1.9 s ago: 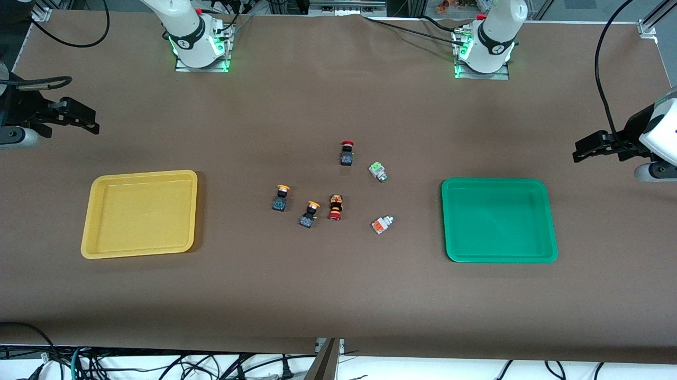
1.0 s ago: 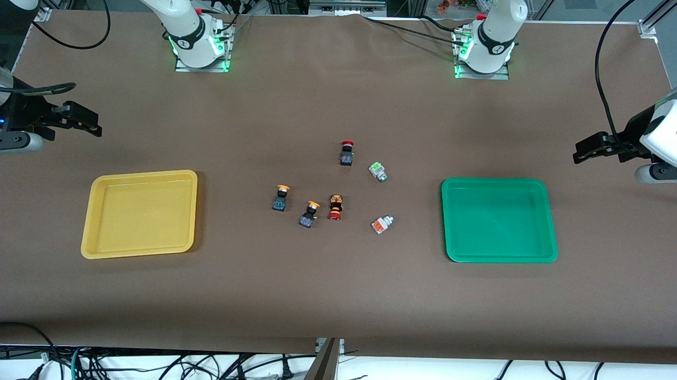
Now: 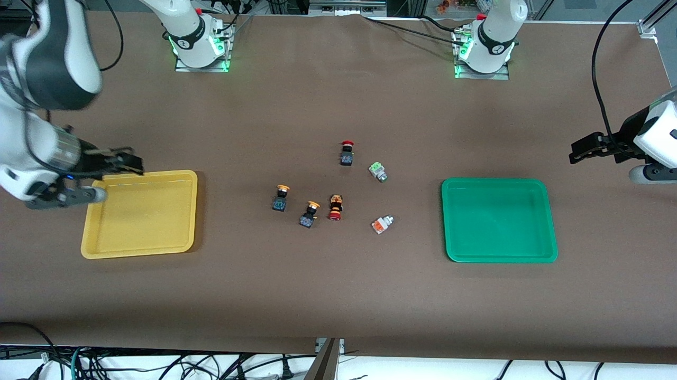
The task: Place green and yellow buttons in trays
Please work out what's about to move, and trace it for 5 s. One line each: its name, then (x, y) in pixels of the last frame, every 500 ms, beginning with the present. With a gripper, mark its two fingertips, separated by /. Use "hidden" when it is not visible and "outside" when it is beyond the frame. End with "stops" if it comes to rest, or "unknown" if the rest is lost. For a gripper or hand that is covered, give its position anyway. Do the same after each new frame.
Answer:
yellow-capped button: (280, 197) (280, 197) (280, 197) hidden hidden (215, 205) (131, 212) (122, 213) hidden (126, 215) (126, 215)
robot's left gripper: (572, 160)/(613, 158) (570, 159)/(612, 159) (570, 161)/(612, 160) (576, 165)/(618, 164) (572, 170)/(614, 169) (570, 173)/(611, 172) (567, 176)/(607, 174) (469, 191)/(503, 190) (389, 212)/(418, 215) (372, 215)/(400, 224) (369, 216)/(394, 228)
robot's right gripper: (101, 175)/(138, 170) (197, 207)/(229, 209) (253, 206)/(282, 211) (265, 205)/(292, 209) (275, 205)/(287, 207) (210, 213)/(223, 214) (125, 217)/(139, 218) (113, 218)/(126, 218) (120, 222)/(150, 222) (194, 215)/(222, 222) (261, 210)/(287, 220)

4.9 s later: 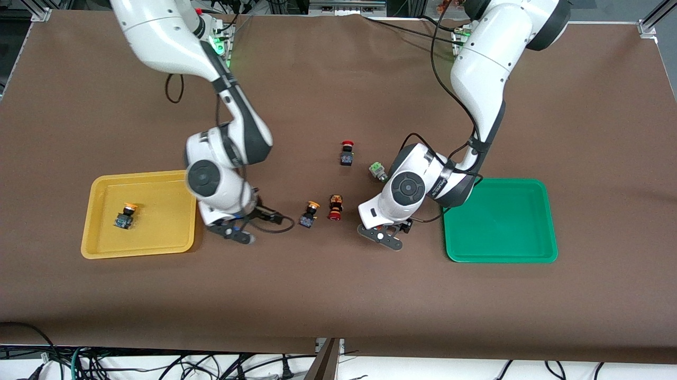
yellow-capped button: (309, 214) (309, 214) (309, 214) (309, 216) (257, 218) (173, 218) (163, 217) (154, 215) stops
white and orange button: hidden hidden hidden hidden hidden (511, 228) (503, 224) (496, 221) stops
robot's left gripper: (370, 215)/(395, 227) (369, 218)/(393, 230) (390, 231)/(400, 238) (454, 241)/(465, 248) (511, 229)/(522, 236) (504, 225)/(514, 232) (491, 218)/(501, 225) (477, 204)/(500, 217) (436, 179)/(464, 186) (379, 169)/(404, 162) (368, 171)/(391, 160)
robot's right gripper: (247, 212)/(274, 222) (282, 213)/(306, 224) (294, 213)/(318, 224) (302, 218)/(315, 223) (269, 227)/(280, 232) (161, 221)/(174, 222) (149, 215)/(161, 215) (121, 221)/(148, 220) (76, 200)/(113, 197) (53, 159)/(95, 152) (25, 125)/(70, 119)

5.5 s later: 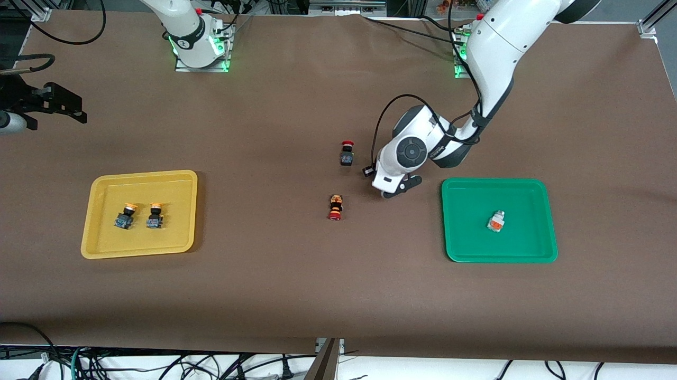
robot's left gripper: (372, 170)/(382, 165) (388, 175)/(399, 171) (437, 196)/(450, 195) (451, 208)/(463, 208) (451, 211)/(474, 212) (463, 220)/(492, 224) (477, 225)/(508, 230) (535, 186)/(576, 193) (554, 156)/(595, 161) (533, 143)/(574, 148) (563, 137)/(601, 136)

